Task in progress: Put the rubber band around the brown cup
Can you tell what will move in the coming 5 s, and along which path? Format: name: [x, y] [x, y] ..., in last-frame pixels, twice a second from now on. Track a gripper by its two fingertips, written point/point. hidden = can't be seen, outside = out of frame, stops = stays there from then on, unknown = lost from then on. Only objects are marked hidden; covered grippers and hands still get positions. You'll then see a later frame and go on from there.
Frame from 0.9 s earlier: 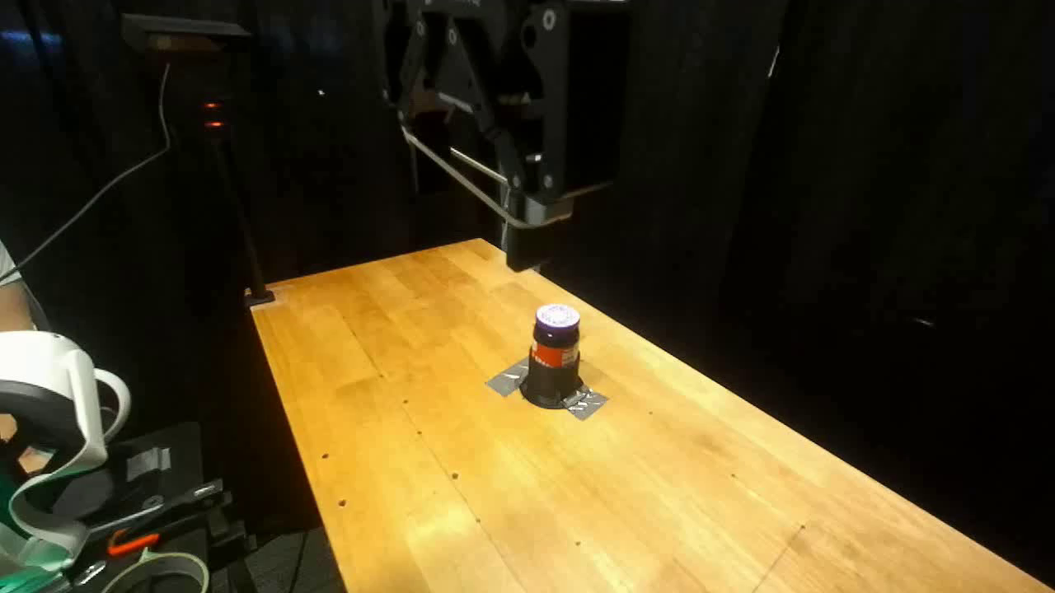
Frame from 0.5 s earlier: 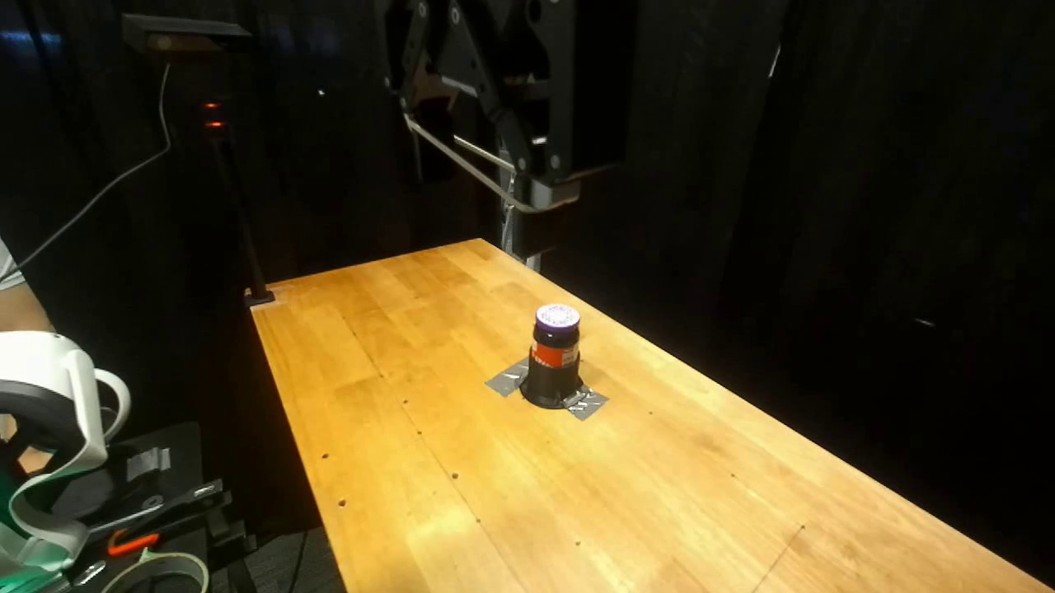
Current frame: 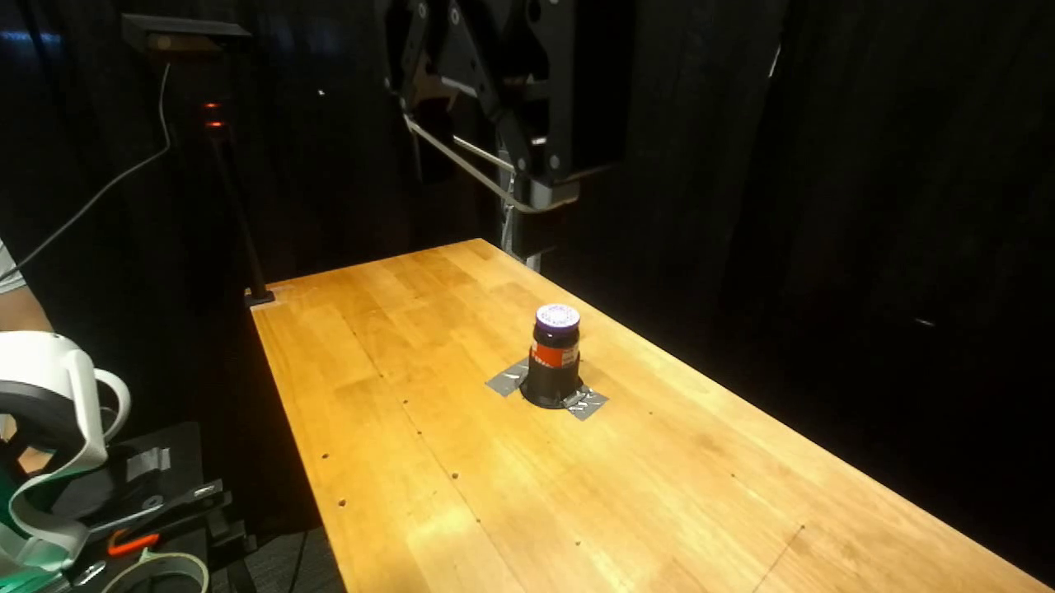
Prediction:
beige rubber band: [485, 165] [489, 166] [527, 212] [569, 247] [580, 277] [588, 305] [584, 320] [572, 323] [565, 324] [560, 324] [550, 324]
gripper: [533, 256]/[441, 191] [532, 221]/[451, 194] [561, 251]/[501, 231] [596, 278]/[548, 258] [600, 308]/[559, 283] [607, 334]/[568, 307] [604, 347]/[564, 320] [586, 352]/[548, 325] [579, 355]/[540, 328] [578, 354]/[539, 326] [570, 352]/[531, 323]

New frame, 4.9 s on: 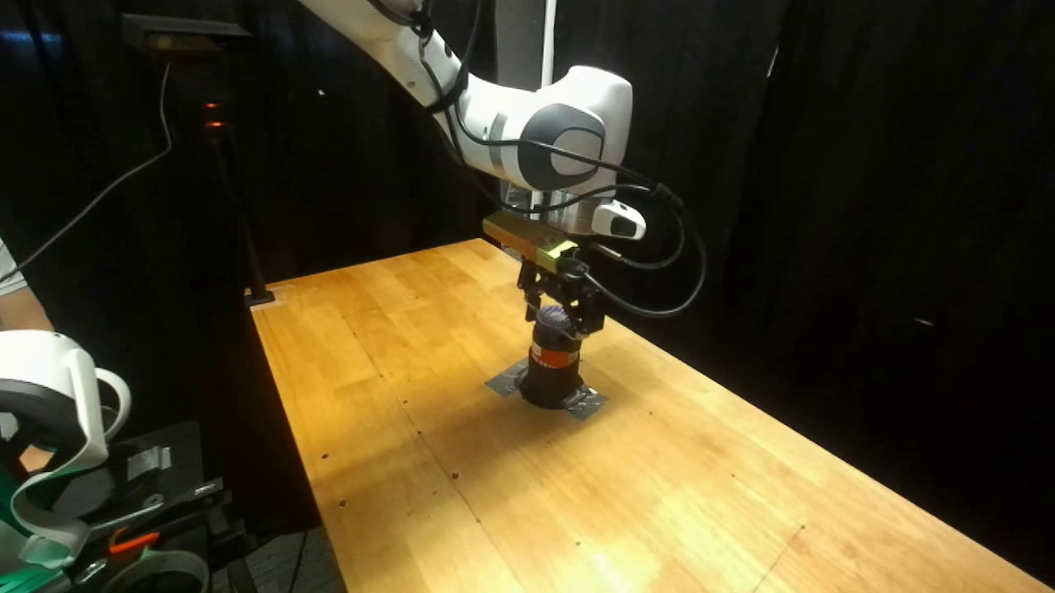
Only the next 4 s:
beige rubber band: [552, 321] [532, 344] [530, 355] [537, 359] [544, 351] stops
gripper: [573, 351]/[534, 322] [546, 376]/[507, 345] [540, 393]/[499, 363] [544, 399]/[510, 375] [535, 374]/[524, 366] [524, 363]/[524, 363] [520, 347]/[520, 347] [518, 352]/[517, 352] [514, 329]/[513, 329]

